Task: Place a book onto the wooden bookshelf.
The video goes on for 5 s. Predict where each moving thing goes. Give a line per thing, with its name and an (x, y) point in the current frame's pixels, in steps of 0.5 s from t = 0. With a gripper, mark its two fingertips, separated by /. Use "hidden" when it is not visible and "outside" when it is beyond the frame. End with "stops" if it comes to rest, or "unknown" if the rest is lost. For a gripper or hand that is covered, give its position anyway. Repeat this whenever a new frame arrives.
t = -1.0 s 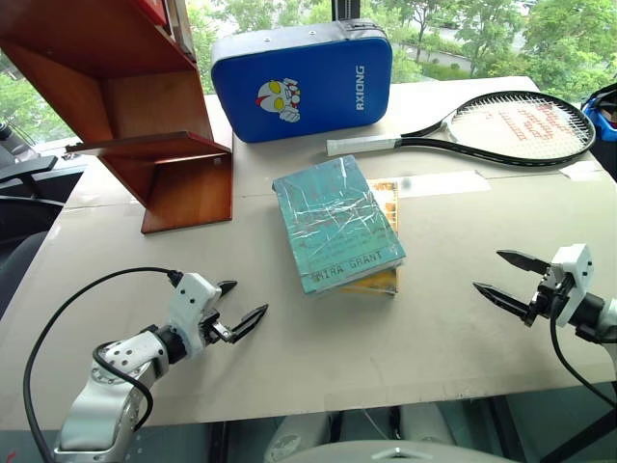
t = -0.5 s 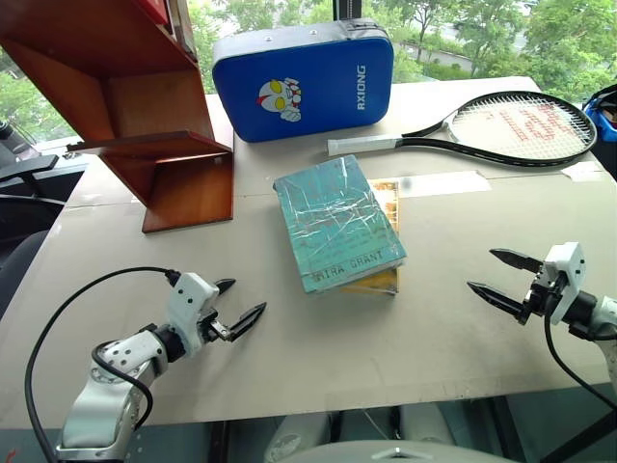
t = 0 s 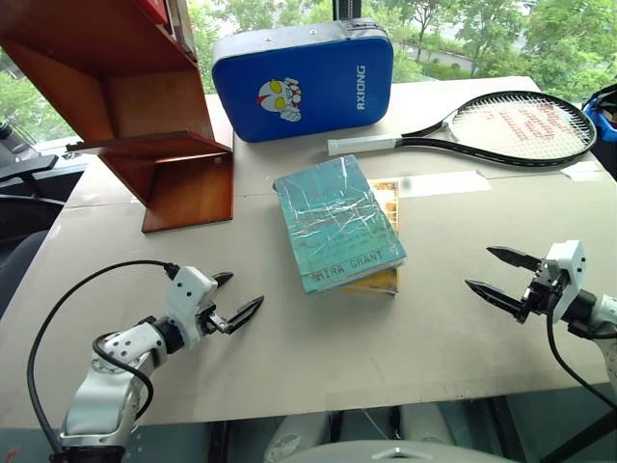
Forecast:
teal book: (335, 222) (335, 222) (339, 222) (343, 193) (337, 122) (262, 58) (121, 98) (117, 116) (120, 121) (121, 121) (116, 125)
left gripper: (233, 274)/(264, 296) (274, 252)/(294, 261) (307, 245)/(317, 240) (316, 226)/(324, 214) (313, 175)/(320, 167) (203, 60)/(213, 76) (98, 95)/(107, 112) (85, 108)/(92, 126) (90, 93)/(129, 128) (172, 135)/(225, 168) (252, 221)/(287, 241)
right gripper: (486, 248)/(464, 280) (466, 214)/(450, 254) (460, 200)/(444, 246) (461, 203)/(445, 249) (461, 192)/(445, 238) (461, 137)/(447, 177) (449, 111)/(441, 149) (447, 114)/(438, 150) (447, 125)/(437, 157) (454, 167)/(441, 196) (464, 210)/(445, 239)

